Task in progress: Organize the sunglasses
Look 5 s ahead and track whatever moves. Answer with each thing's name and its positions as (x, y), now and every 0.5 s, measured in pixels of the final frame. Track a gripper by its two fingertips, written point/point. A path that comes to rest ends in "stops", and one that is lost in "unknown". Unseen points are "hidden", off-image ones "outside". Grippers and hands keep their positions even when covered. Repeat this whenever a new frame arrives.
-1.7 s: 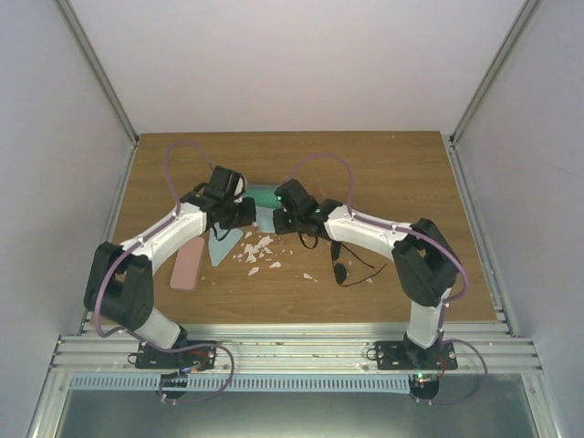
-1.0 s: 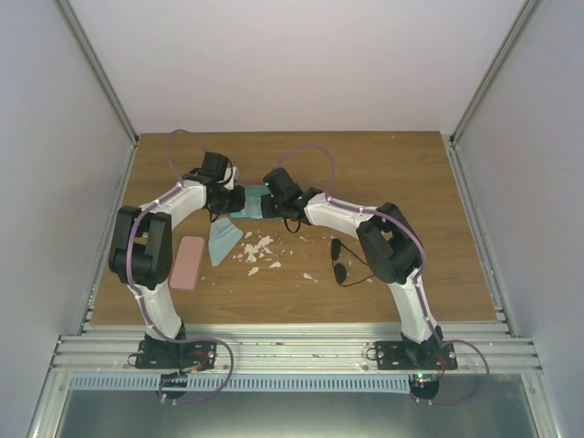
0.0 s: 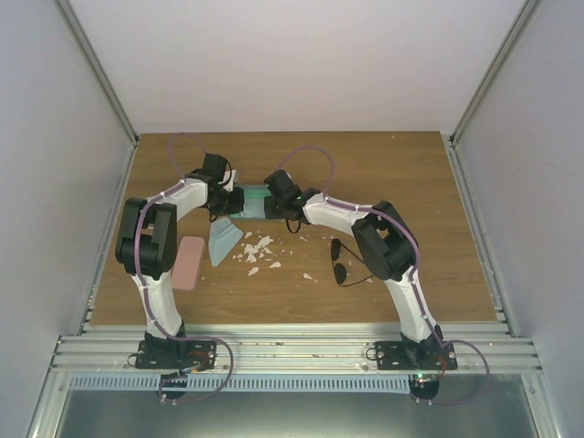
robot's left gripper: (241, 209)/(242, 209) (241, 208)/(242, 208) (241, 209)/(241, 209) (240, 209)/(241, 209) (233, 207)/(240, 206) (245, 204)/(247, 203) (236, 210)/(240, 209) (235, 203)/(240, 201) (239, 211)/(242, 210) (230, 214)/(235, 212) (223, 205)/(240, 199)
robot's right gripper: (274, 207)/(274, 207) (272, 208)/(279, 207) (265, 205)/(269, 204) (266, 210)/(270, 210) (267, 209)/(271, 209) (267, 209)/(271, 209) (268, 209)/(272, 208) (267, 209)/(272, 208) (263, 207)/(268, 206) (269, 210)/(274, 210) (291, 190)/(308, 190)

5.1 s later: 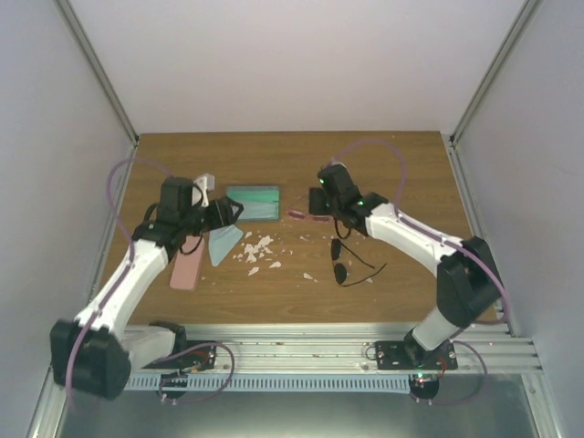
black aviator sunglasses: (350, 263) (350, 263) (350, 263) (350, 263) (350, 263) (350, 263) (339, 266) (317, 247) (295, 210) (284, 192) (284, 190)
robot's left gripper: (225, 213)/(242, 207) (236, 245)/(250, 242) (238, 245)/(252, 243) (243, 245)/(257, 243) (251, 247)/(265, 246) (254, 244)/(268, 242) (254, 238)/(269, 237) (255, 235)/(269, 235) (260, 222)/(270, 230) (272, 201)/(278, 210) (276, 198)/(278, 202)
robot's right gripper: (310, 197)/(331, 197) (338, 227)/(360, 229) (343, 224)/(362, 226) (352, 232)/(368, 235) (353, 277)/(367, 281) (354, 277)/(365, 281) (354, 271)/(359, 273) (344, 252)/(345, 252) (316, 206)/(316, 206) (297, 186)/(297, 186) (293, 188)/(293, 188)

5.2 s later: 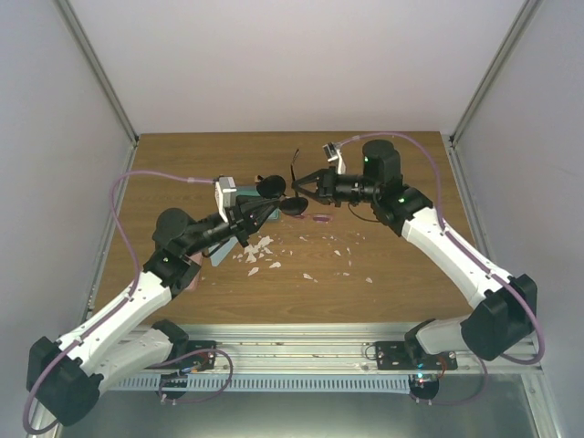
black aviator sunglasses: (284, 189) (287, 187) (288, 197) (283, 202) (276, 193) hidden hidden hidden hidden hidden (255, 209)
robot's left gripper: (278, 199)/(278, 200) (279, 198)/(280, 200) (282, 215)/(282, 216) (288, 205)/(289, 207) (271, 199)/(272, 200) (257, 214)/(257, 215) (252, 211)/(252, 212) (251, 215)/(251, 216) (255, 210)/(256, 216) (254, 204)/(256, 211) (254, 200)/(256, 209)
robot's right gripper: (293, 187)/(293, 187) (312, 185)/(321, 189) (304, 181)/(312, 183) (294, 192)/(296, 186) (328, 181)/(342, 183) (336, 190)/(352, 192) (335, 197)/(351, 199) (334, 200)/(350, 202) stops

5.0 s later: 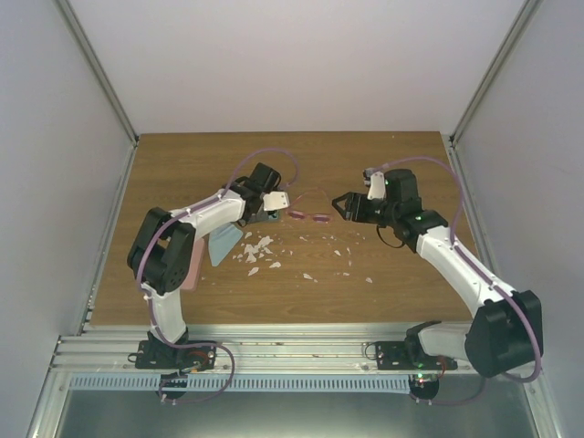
robot's left gripper: (254, 200)/(256, 209) (240, 165)/(254, 173) (220, 211)/(230, 206) (224, 214)/(231, 210) (224, 212)/(230, 208) (221, 208)/(227, 204) (223, 218)/(224, 218) (225, 224)/(226, 224) (227, 222)/(227, 222) (228, 221)/(228, 221) (212, 207)/(221, 203)
robot's right gripper: (333, 203)/(349, 205) (309, 208)/(322, 209) (274, 199)/(284, 200) (275, 199)/(281, 201) (273, 202)/(277, 203) (275, 191)/(283, 193) (258, 178)/(267, 178) (247, 179)/(257, 178) (244, 187)/(253, 185) (243, 210)/(253, 207) (258, 210)/(277, 203)

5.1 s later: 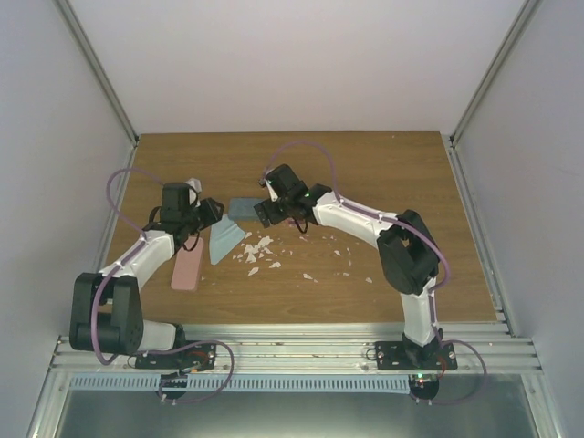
grey-blue glasses case with green lining: (255, 209) (254, 209) (249, 206) (248, 206) (247, 204) (259, 195) (331, 164) (374, 195) stops
pink glasses case: (187, 264) (187, 264) (187, 264) (187, 264) (187, 264) (187, 264) (187, 264) (187, 264) (187, 264) (192, 264) (213, 264)
robot's left gripper: (214, 212)/(223, 207) (219, 220)/(229, 215) (220, 223)/(230, 218) (221, 224)/(230, 219) (221, 221)/(231, 216) (220, 217)/(229, 212) (208, 222)/(227, 213) (184, 222)/(213, 210) (169, 238)/(198, 221) (179, 265)/(203, 244) (188, 263)/(211, 241)
robot's right gripper: (259, 214)/(285, 200) (261, 215)/(277, 192) (260, 222)/(271, 199) (261, 221)/(269, 205) (260, 224)/(270, 204) (264, 215)/(275, 200) (340, 185)/(362, 182) (367, 210)/(388, 209) (360, 204)/(390, 203) (319, 198)/(351, 194) (252, 259)/(280, 243)

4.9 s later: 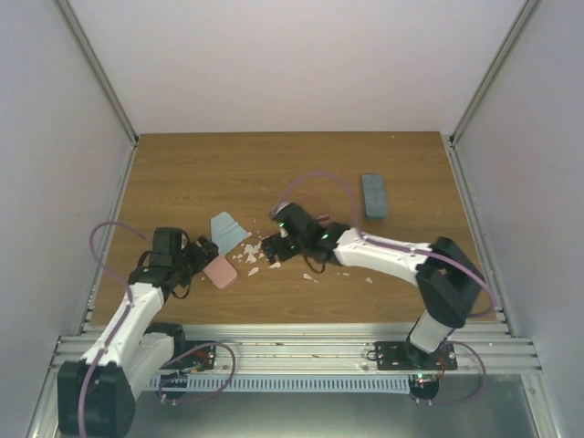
pink glasses case: (214, 265) (212, 263) (205, 267) (254, 265) (308, 263) (301, 262) (293, 261) (291, 261) (282, 262) (278, 264) (282, 245)
robot's left gripper: (194, 268)/(216, 246) (171, 230)/(197, 211) (167, 225)/(196, 208) (172, 216)/(202, 205) (181, 219)/(210, 210) (184, 219)/(213, 211) (219, 237)/(236, 233) (247, 263)/(263, 258) (248, 264)/(265, 259) (241, 257)/(259, 252) (244, 253)/(261, 248)
robot's right gripper: (262, 248)/(290, 235) (213, 280)/(237, 259) (209, 288)/(226, 270) (242, 271)/(265, 258) (304, 283)/(329, 280) (263, 291)/(291, 280) (270, 270)/(296, 258) (287, 253)/(311, 241) (285, 283)/(306, 266) (283, 286)/(302, 270) (286, 276)/(305, 265)

